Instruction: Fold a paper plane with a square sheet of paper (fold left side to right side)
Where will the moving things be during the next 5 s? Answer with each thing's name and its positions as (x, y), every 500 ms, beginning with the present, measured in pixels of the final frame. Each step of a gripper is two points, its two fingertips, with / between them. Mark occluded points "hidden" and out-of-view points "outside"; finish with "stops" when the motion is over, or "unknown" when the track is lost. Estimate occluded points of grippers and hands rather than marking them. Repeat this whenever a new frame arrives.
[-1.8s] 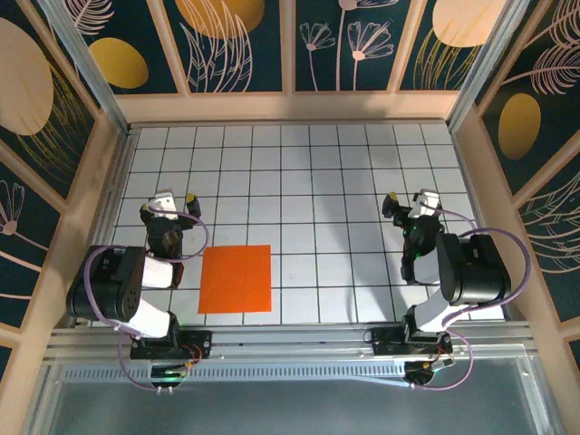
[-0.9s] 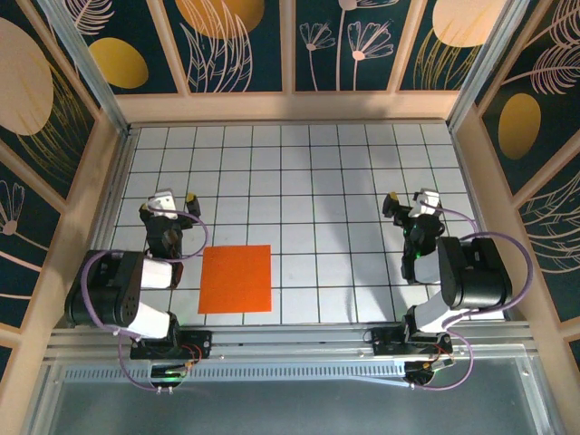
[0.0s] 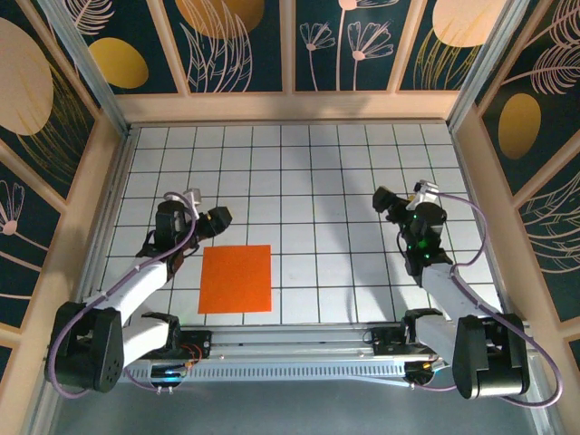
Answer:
orange square paper: (236, 278) (236, 278) (245, 272) (268, 239) (278, 224) (279, 223) (280, 222) (280, 220) (280, 220) (277, 222) (291, 214)
robot's left gripper: (215, 217)/(228, 211) (238, 256)/(240, 255) (251, 261)/(252, 260) (275, 226)/(276, 226) (282, 212)/(284, 212) (263, 207)/(267, 206) (256, 231)/(257, 230) (256, 232)/(257, 232) (257, 231)/(257, 231) (256, 232)/(259, 230) (233, 211)/(245, 205)
robot's right gripper: (382, 188)/(408, 197) (372, 194)/(399, 202) (375, 194)/(402, 203) (375, 193)/(402, 202) (367, 191)/(393, 199) (320, 186)/(346, 188) (288, 199)/(312, 198) (278, 199)/(302, 196) (278, 209)/(298, 205) (280, 212)/(292, 210) (304, 199)/(311, 200)

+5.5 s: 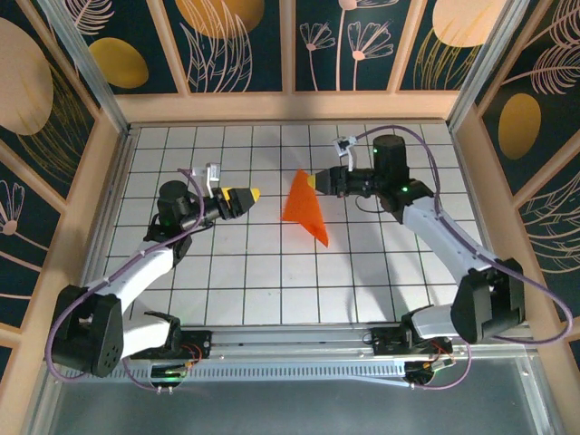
orange square paper: (304, 207) (306, 218) (306, 222) (307, 220) (307, 219) (302, 218) (304, 217) (309, 206) (310, 196) (298, 194) (295, 193)
robot's left gripper: (244, 190)/(257, 191) (252, 199)/(264, 198) (271, 210)/(280, 208) (282, 238)/(286, 238) (283, 237)/(286, 236) (283, 237)/(286, 236) (277, 230)/(286, 228) (246, 207)/(258, 202) (251, 188)/(259, 190) (257, 186)/(263, 191) (271, 190)/(271, 191)
robot's right gripper: (308, 181)/(312, 180) (318, 185)/(329, 186) (323, 197)/(345, 201) (313, 199)/(339, 197) (310, 204)/(335, 201) (302, 217)/(320, 214) (308, 217)/(317, 216) (308, 195)/(314, 195) (299, 193)/(300, 191) (289, 191)/(289, 190) (295, 182)/(296, 182)

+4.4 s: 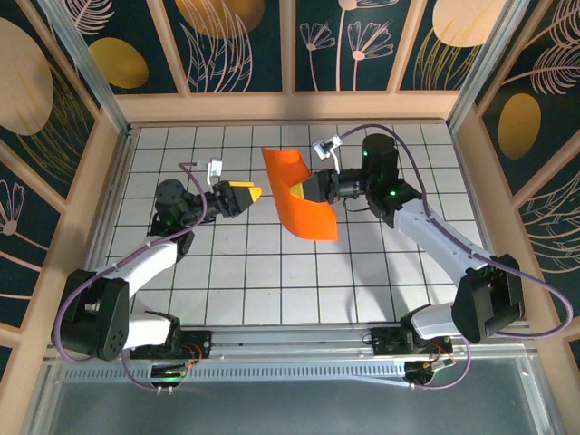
orange square paper: (299, 195) (296, 193) (293, 191) (290, 213) (285, 234) (289, 233) (293, 231) (297, 230) stops
robot's left gripper: (254, 185)/(260, 190) (270, 189)/(271, 192) (271, 194)/(271, 194) (267, 230)/(267, 230) (263, 235)/(264, 235) (264, 227)/(275, 222) (290, 228)/(300, 224) (295, 227)/(297, 227) (297, 227)/(297, 227) (293, 224)/(298, 223) (280, 224)/(293, 222)
robot's right gripper: (291, 192)/(291, 191) (292, 185)/(292, 184) (305, 178)/(310, 178) (318, 196)/(325, 199) (311, 228)/(312, 229) (312, 230)/(314, 231) (310, 229)/(312, 230) (313, 218)/(320, 220) (302, 224)/(310, 228) (306, 227)/(306, 227) (312, 230)/(312, 230)

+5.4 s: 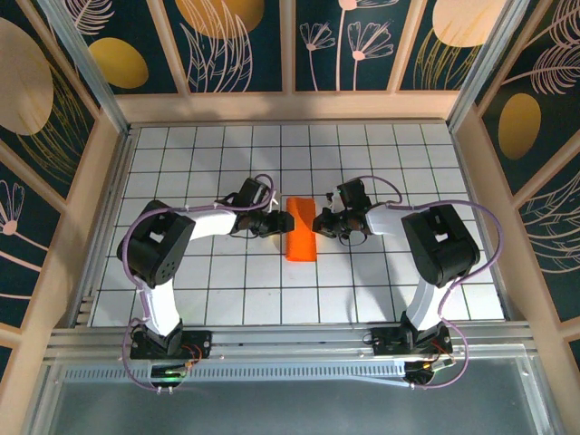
robot's left gripper: (282, 231)/(293, 228) (283, 231)/(291, 229) (282, 231)/(291, 230) (282, 231)/(291, 230) (282, 231)/(291, 230) (282, 231)/(291, 231) (281, 230)/(290, 230) (281, 230)/(291, 231) (281, 230)/(291, 231) (281, 229)/(291, 230) (274, 208)/(283, 207)
robot's right gripper: (312, 230)/(313, 230) (312, 228)/(320, 231) (326, 215)/(338, 219) (327, 218)/(339, 222) (326, 218)/(339, 223) (326, 218)/(339, 223) (326, 219)/(338, 223) (324, 219)/(335, 223) (308, 232)/(309, 232) stops

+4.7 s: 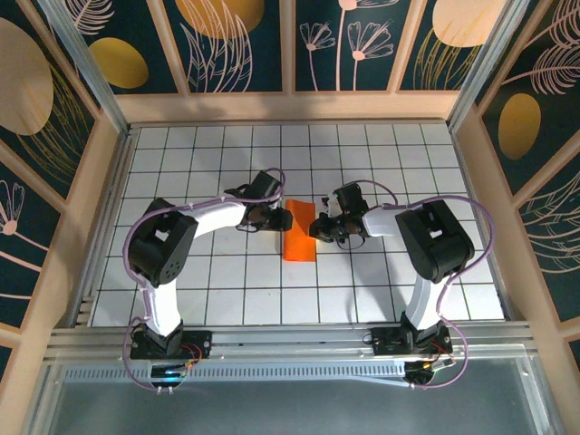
robot's left gripper: (274, 224)/(287, 225) (284, 216)/(289, 216) (294, 231)/(296, 230) (287, 232)/(288, 232) (275, 234)/(275, 234) (296, 230)/(296, 230) (291, 235)/(291, 235) (291, 235)/(291, 235) (291, 235)/(291, 235) (286, 244)/(286, 244) (281, 248)/(281, 248)
robot's right gripper: (309, 236)/(309, 236) (309, 236)/(309, 236) (309, 236)/(309, 236) (309, 236)/(309, 236) (309, 236)/(309, 236) (309, 236)/(309, 236) (309, 236)/(309, 236) (306, 229)/(306, 229) (295, 225)/(295, 225) stops

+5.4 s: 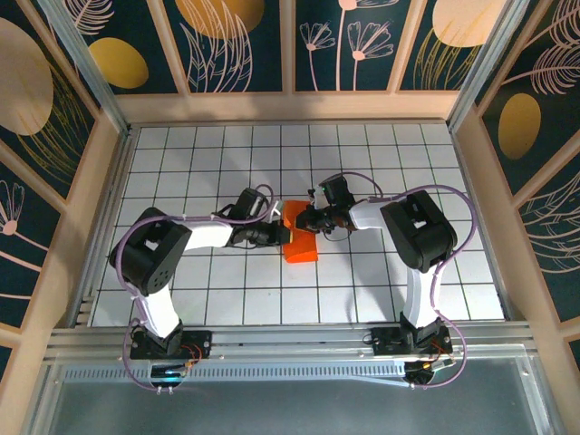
robot's left gripper: (291, 239)/(291, 239) (291, 250)/(291, 250) (287, 264)/(287, 264) (281, 267)/(281, 267) (288, 242)/(288, 242) (291, 247)/(291, 247) (292, 247)/(292, 247) (292, 247)/(292, 247) (293, 230)/(293, 229) (290, 228)/(290, 228) (287, 213)/(287, 213)
robot's right gripper: (296, 227)/(296, 227) (296, 227)/(296, 227) (296, 227)/(296, 227) (296, 227)/(297, 227) (296, 227)/(297, 227) (296, 227)/(296, 227) (301, 220)/(301, 220) (305, 252)/(305, 252) (306, 253)/(306, 253) (306, 253)/(306, 253) (306, 247)/(306, 247)

